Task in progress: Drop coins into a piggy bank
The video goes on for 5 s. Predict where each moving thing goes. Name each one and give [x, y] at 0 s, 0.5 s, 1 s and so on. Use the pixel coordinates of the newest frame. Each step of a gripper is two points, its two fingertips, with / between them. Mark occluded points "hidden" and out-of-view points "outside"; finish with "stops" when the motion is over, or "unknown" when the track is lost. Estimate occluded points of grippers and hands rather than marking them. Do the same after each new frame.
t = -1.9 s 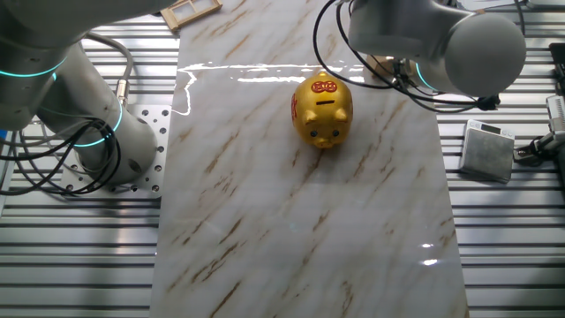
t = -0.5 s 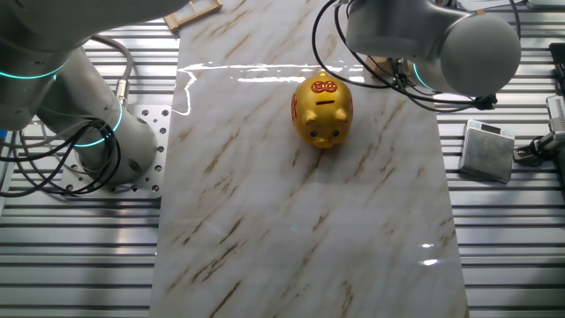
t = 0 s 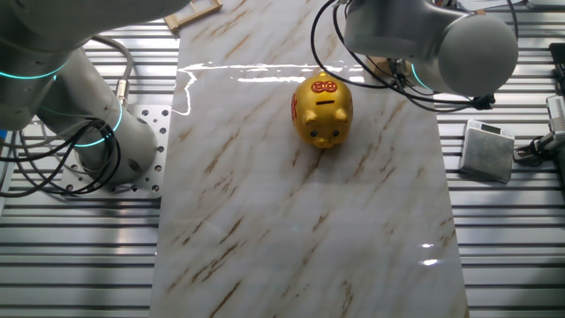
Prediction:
gripper: [390, 57]/[391, 66] [390, 57]/[391, 66] [390, 58]/[391, 61] [390, 57]/[391, 59] [390, 55]/[391, 56] [391, 52]/[391, 53] [394, 51]/[394, 52] [392, 58]/[392, 58] stops

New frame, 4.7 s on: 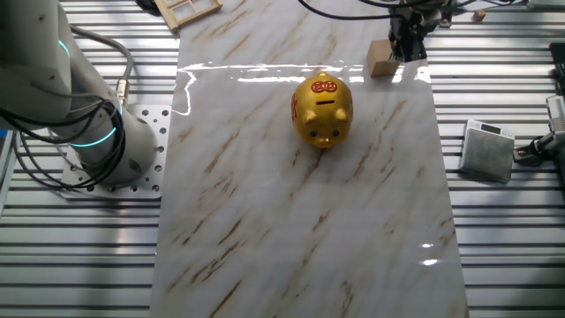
small shiny coin: [392, 56] [385, 61] [375, 70] [363, 82] [358, 86] [339, 96] [331, 101] stops
gripper: [393, 59]/[393, 59] [391, 60]/[391, 61] [373, 76]/[373, 76] [364, 82]/[365, 82] [364, 83]/[364, 84] [341, 93]/[341, 93] [334, 97]/[334, 97] stops

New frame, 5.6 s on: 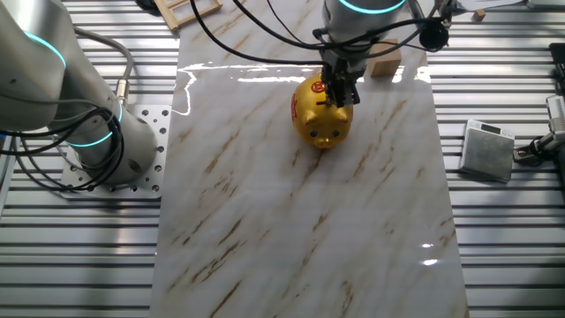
gripper: [331, 99]/[331, 100] [331, 98]/[331, 99] [330, 96]/[332, 101] [332, 92]/[336, 103] [347, 91]/[347, 92] [347, 92]/[347, 92] [348, 92]/[348, 92] [351, 101]/[351, 101] [378, 139]/[378, 139] [377, 141]/[377, 141] [390, 160]/[390, 160]

